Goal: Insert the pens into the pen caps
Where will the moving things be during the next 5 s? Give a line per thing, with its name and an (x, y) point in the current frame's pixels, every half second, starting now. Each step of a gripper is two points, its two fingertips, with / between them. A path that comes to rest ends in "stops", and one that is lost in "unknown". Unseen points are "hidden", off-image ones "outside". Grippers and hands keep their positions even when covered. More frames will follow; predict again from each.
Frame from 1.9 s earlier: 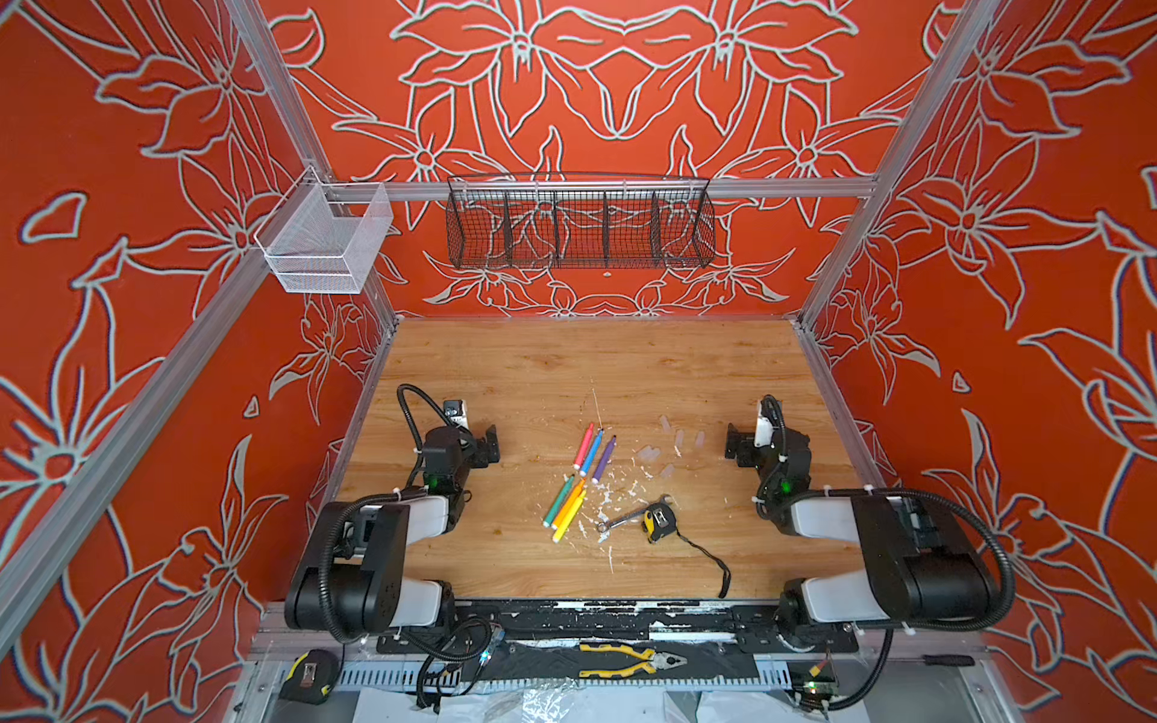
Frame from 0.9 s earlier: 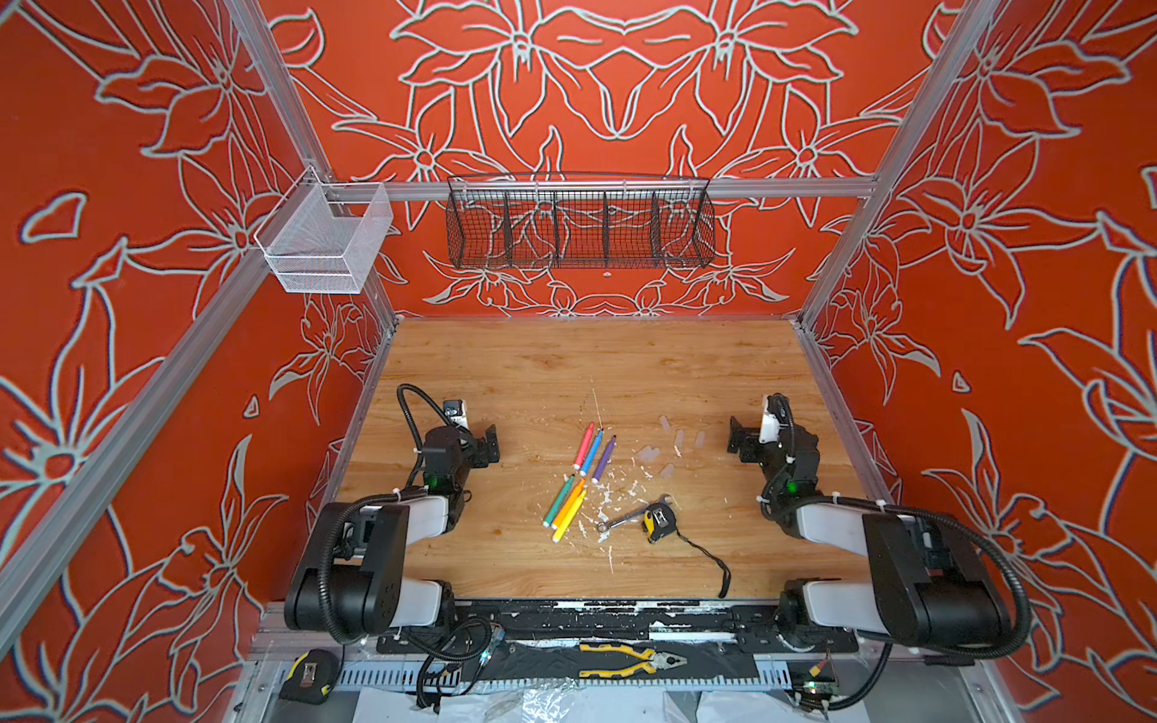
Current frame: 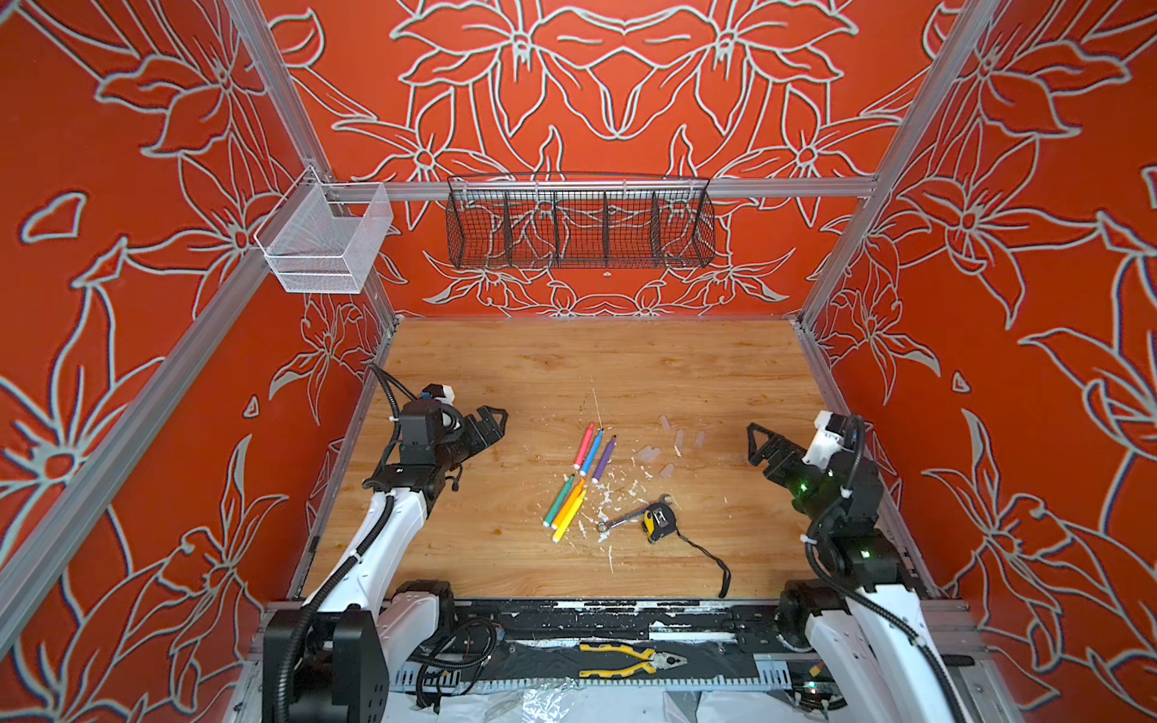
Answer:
robot's left gripper: (475, 434)/(506, 414) (458, 436)/(488, 410) (560, 454)/(601, 458) (583, 454)/(617, 459) (600, 460)/(620, 465) (595, 469)/(607, 471) (601, 470)/(606, 470) (633, 450)/(639, 452) (625, 462)/(630, 464) (632, 466)/(637, 469) (633, 475)/(638, 478)
robot's right gripper: (750, 426)/(784, 444) (758, 451)/(791, 489) (756, 437)/(792, 465) (746, 456)/(784, 478) (755, 451)/(788, 473) (753, 452)/(785, 472) (735, 433)/(766, 450) (664, 447)/(682, 462) (655, 437)/(666, 447) (644, 436)/(654, 444) (643, 441)/(646, 443)

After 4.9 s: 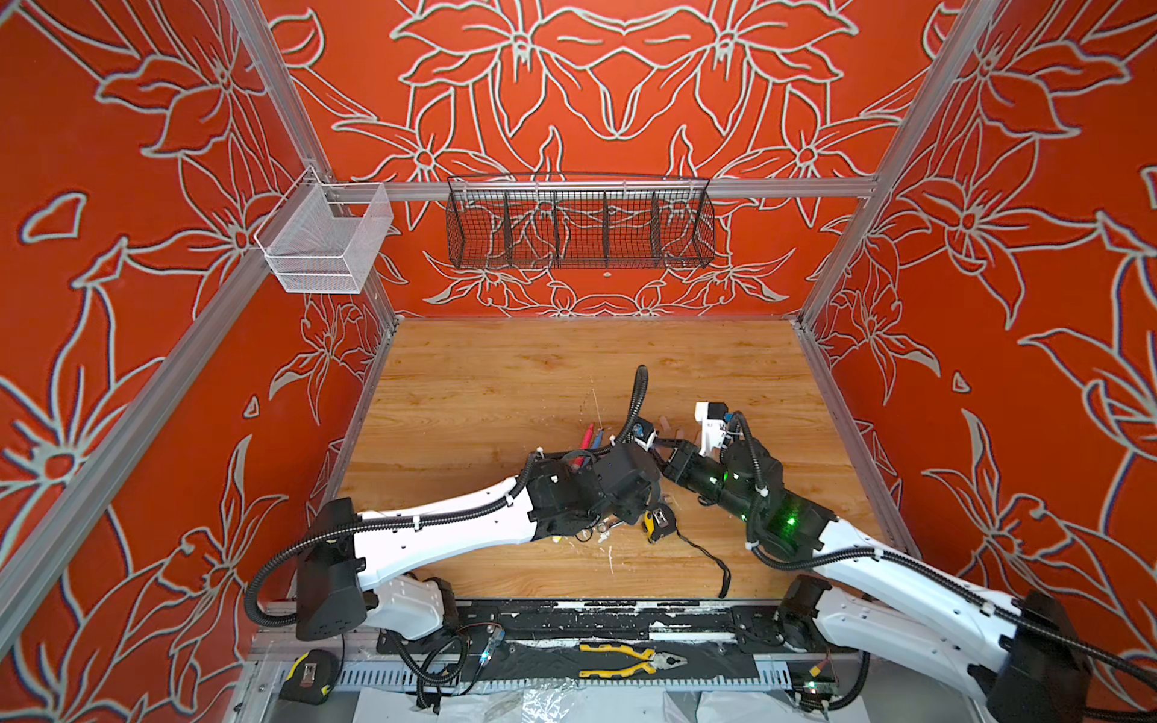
purple pen: hidden hidden hidden hidden (575, 452) (569, 472) (559, 476) (559, 479) (563, 480) (581, 479) (610, 469)
clear pen cap: hidden hidden hidden hidden (667, 472) hidden hidden hidden hidden hidden (651, 423)
robot's left gripper: (633, 476)/(638, 479) (628, 469)/(647, 482) (630, 469)/(646, 479) (613, 465)/(619, 468) (573, 466)/(579, 468) (566, 485)/(571, 488) (557, 487)/(562, 490) (556, 491)/(561, 493) (557, 491)/(562, 494) (580, 494)/(585, 496) (615, 480)/(620, 483)
robot's right gripper: (643, 441)/(646, 443) (637, 446)/(640, 448) (637, 444)/(640, 446) (653, 443)/(670, 451) (670, 469)/(701, 473) (664, 472)/(689, 476) (655, 470)/(674, 472) (663, 469)/(677, 471) (666, 468)/(674, 469) (677, 458)/(684, 459) (666, 425)/(670, 428)

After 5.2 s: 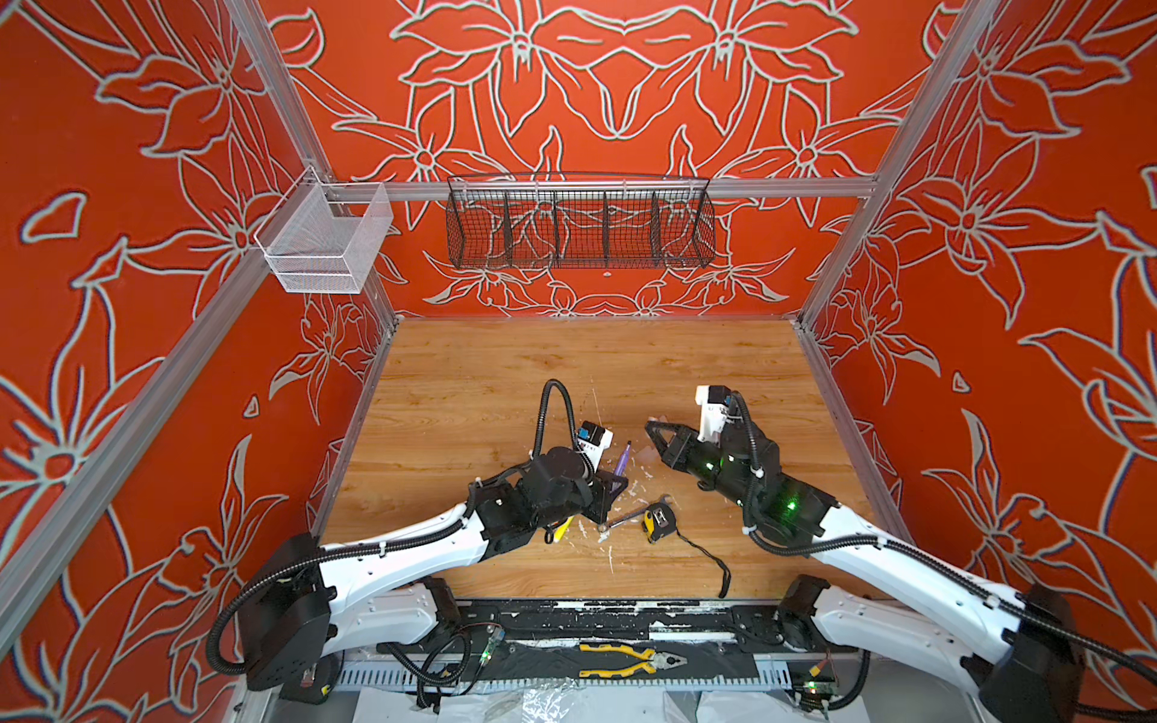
clear pen cap: (651, 423) (641, 418) (639, 420) (638, 423) (634, 427) (634, 425) (633, 438) (633, 445) (633, 449) (637, 446) (647, 436)
robot's left gripper: (620, 480)/(625, 482) (625, 478)/(630, 480) (626, 477)/(631, 479) (625, 475)/(630, 478) (625, 466)/(630, 469) (625, 464)/(630, 466) (622, 470)/(627, 473) (619, 477)/(624, 481) (622, 477)/(626, 482) (623, 478)/(627, 482) (634, 461)/(639, 465)
robot's right gripper: (648, 423)/(652, 425) (638, 418)/(642, 420) (636, 420)/(640, 421) (634, 425)/(638, 426) (629, 428)/(633, 430) (631, 439)/(639, 441) (665, 434)/(679, 437) (641, 438)/(654, 441) (628, 432)/(638, 434) (627, 435)/(631, 435) (643, 421)/(647, 422)

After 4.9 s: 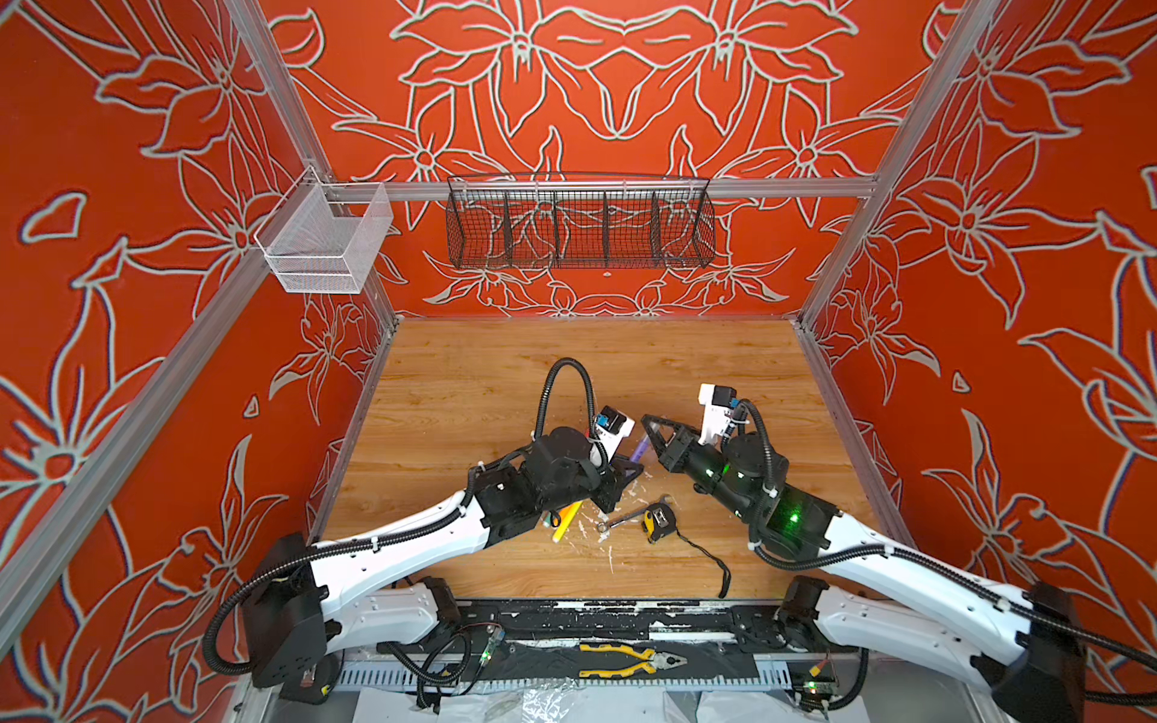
purple pen: (636, 455) (636, 448) (634, 437) (631, 430) (588, 422) (548, 418) hidden hidden (523, 472) hidden (523, 472)
clear pen cap: (647, 437) (647, 430) (645, 419) (643, 413) (597, 405) (551, 399) hidden hidden hidden hidden hidden
robot's left gripper: (634, 461)/(639, 465) (633, 453)/(637, 456) (630, 439)/(635, 443) (626, 426)/(631, 430) (579, 394)/(585, 397) (532, 445)/(538, 446) (525, 464)/(530, 463) (517, 467)/(526, 466) (526, 448)/(540, 447) (571, 456)/(586, 460) (586, 458)/(598, 462)
robot's right gripper: (642, 421)/(646, 422) (642, 415)/(646, 416) (641, 405)/(645, 406) (637, 395)/(640, 396) (637, 434)/(657, 435) (719, 429)/(769, 438) (746, 444)/(794, 460) (743, 444)/(788, 459) (741, 445)/(782, 458) (738, 441)/(777, 453) (736, 439)/(774, 450)

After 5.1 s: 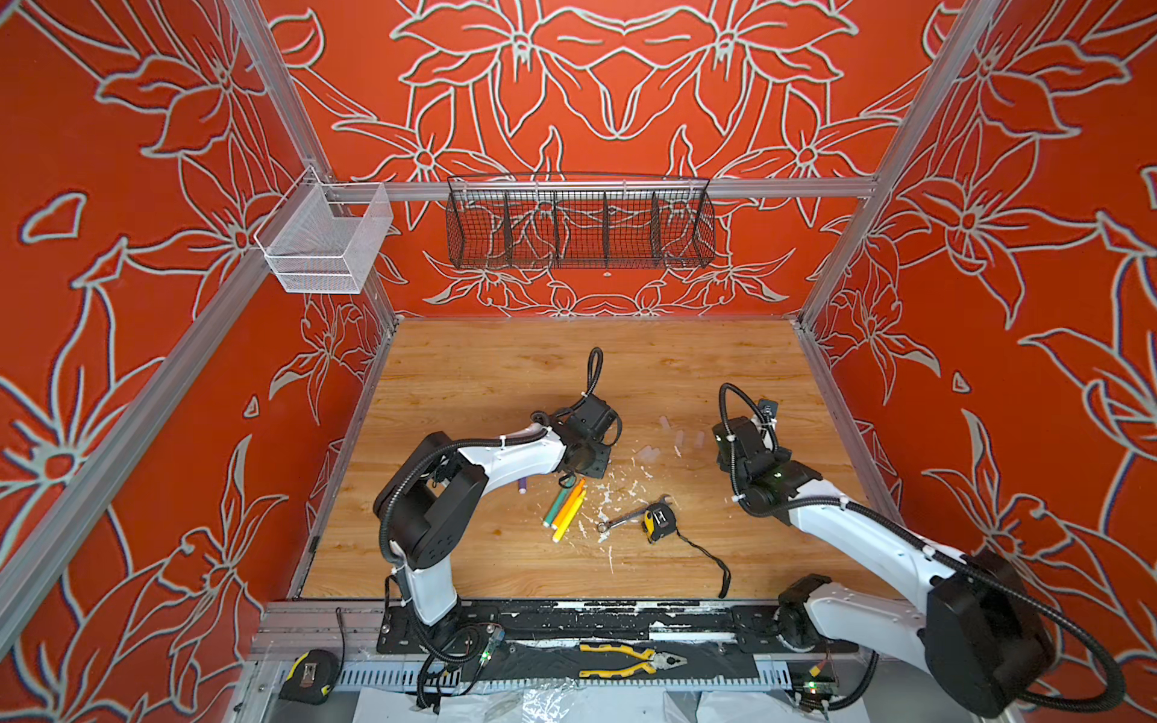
blue pen: hidden hidden hidden (619, 437) (633, 453) (637, 462) (638, 462) (636, 461) (594, 447) (584, 423) (549, 426)
robot's left gripper: (586, 458)/(597, 462) (589, 459)/(596, 461) (590, 460)/(594, 461) (614, 451)/(618, 453) (626, 463)/(630, 465) (633, 467)/(637, 469) (633, 467)/(642, 472) (637, 472)/(642, 475) (593, 463)/(598, 465) (587, 437)/(593, 439) (553, 449)/(559, 449)
robot's right gripper: (736, 439)/(773, 450) (735, 440)/(772, 450) (736, 440)/(773, 452) (677, 432)/(697, 443) (637, 440)/(652, 448) (634, 439)/(641, 443) (630, 446)/(634, 448) (627, 449)/(631, 451) (657, 446)/(676, 452) (677, 444)/(706, 448) (654, 403)/(685, 405)

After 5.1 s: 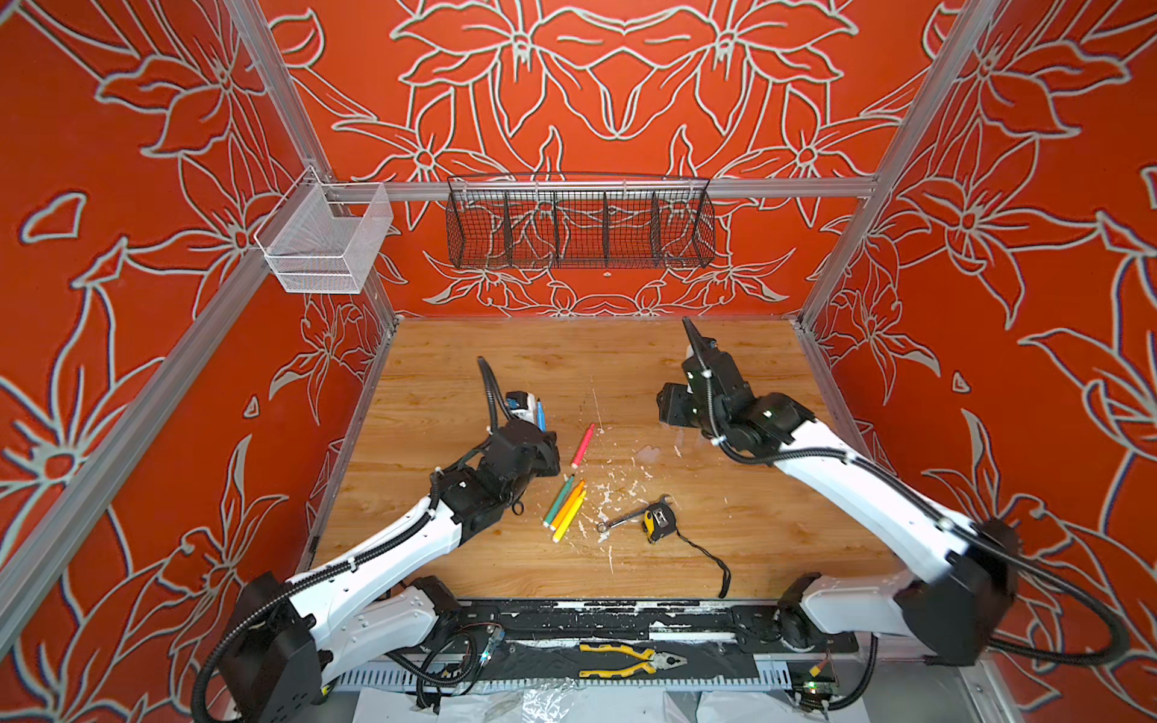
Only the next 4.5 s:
blue pen: (542, 427) (559, 416) (582, 419) (589, 423) (591, 425) (593, 425) (606, 430) (616, 436) (622, 441) (629, 445)
clear pen cap: (665, 425) hidden (665, 425) hidden hidden hidden hidden hidden hidden (645, 394)
robot's left gripper: (547, 435)/(553, 435) (570, 430)/(575, 430) (590, 436)/(595, 436) (596, 437)/(601, 438) (596, 438)/(600, 439) (596, 439)/(601, 439) (610, 448)/(615, 450) (628, 451)/(633, 453) (637, 461)/(642, 463) (637, 461)/(641, 463)
robot's right gripper: (659, 397)/(687, 401) (644, 413)/(669, 412) (653, 415)/(675, 414) (653, 425)/(670, 424) (655, 426)/(667, 425) (657, 425)/(664, 424) (668, 428)/(675, 428) (667, 400)/(672, 402) (665, 394)/(668, 396) (645, 396)/(648, 397)

